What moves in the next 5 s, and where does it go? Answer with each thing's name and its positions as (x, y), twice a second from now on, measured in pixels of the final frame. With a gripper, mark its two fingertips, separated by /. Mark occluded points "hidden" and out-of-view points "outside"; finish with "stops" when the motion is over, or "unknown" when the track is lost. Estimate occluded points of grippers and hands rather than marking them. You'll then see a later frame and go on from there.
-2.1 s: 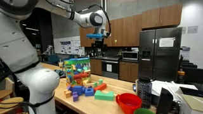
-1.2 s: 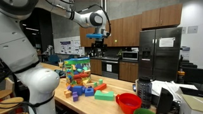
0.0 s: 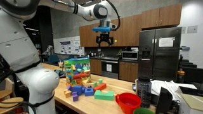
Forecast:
gripper: (109, 51)/(100, 49) (109, 37)/(101, 35) (99, 34)/(92, 32) (98, 34)/(91, 32) (95, 36)/(88, 33) (91, 38)/(85, 34) (91, 45)/(85, 41) (94, 49)/(88, 48) (92, 51)/(86, 50) stops

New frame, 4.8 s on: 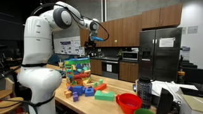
gripper: (92, 51)/(86, 51) (92, 51)/(86, 51) (92, 51)/(86, 51) (91, 51)/(86, 51) (88, 52)/(83, 51) (82, 56)/(77, 54) (82, 57)/(76, 55) (84, 58)/(78, 57) (84, 62)/(79, 62) (81, 61)/(77, 62) (80, 61)/(76, 62)

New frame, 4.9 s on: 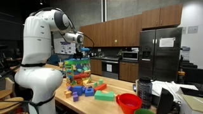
blue block: (79, 66) (79, 66) (79, 66) (79, 66) (79, 66) (79, 66) (79, 66) (79, 67) (79, 67) (79, 67) (81, 62)
gripper: (80, 61)/(76, 62) (80, 62)/(76, 63) (80, 62)/(76, 63) (80, 62)/(76, 63) (79, 63)/(75, 64) (80, 65)/(76, 66) (80, 63)/(76, 65) (79, 63)/(74, 64) (79, 65)/(74, 66) (79, 65)/(76, 66) (80, 65)/(77, 66)

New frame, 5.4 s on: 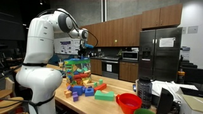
blue block: (82, 59) (86, 52) (90, 48) (92, 47) (90, 49) (87, 50) (83, 51) (80, 54) (82, 55) (84, 58) (85, 59)
gripper: (82, 61)/(80, 61) (86, 53)/(83, 53) (93, 49)/(90, 49) (96, 48)/(92, 48) (92, 49)/(89, 50) (90, 51)/(86, 51) (86, 53)/(83, 53) (83, 57)/(79, 56) (84, 57)/(80, 56) (86, 59)/(82, 59) (88, 60)/(84, 61)

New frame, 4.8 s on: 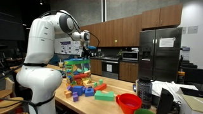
gripper: (87, 60)/(83, 60) (89, 60)/(86, 61) (89, 61)/(86, 62) (89, 61)/(85, 62) (90, 63)/(85, 65) (89, 65)/(87, 66) (88, 64)/(88, 64) (89, 62)/(88, 63) (89, 62)/(87, 62) (90, 61)/(86, 62) (88, 61)/(84, 62)

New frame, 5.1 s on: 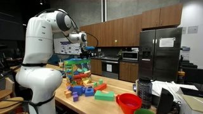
blue block: (84, 61) (83, 61) (83, 63) (82, 65) (80, 66) stops
gripper: (88, 61)/(83, 62) (87, 61)/(82, 62) (87, 63)/(82, 64) (86, 65)/(84, 65) (85, 65)/(85, 65) (86, 64)/(85, 64) (86, 62)/(85, 63) (86, 62)/(82, 63) (83, 62)/(79, 63) (81, 63)/(77, 64) (79, 64)/(75, 65)

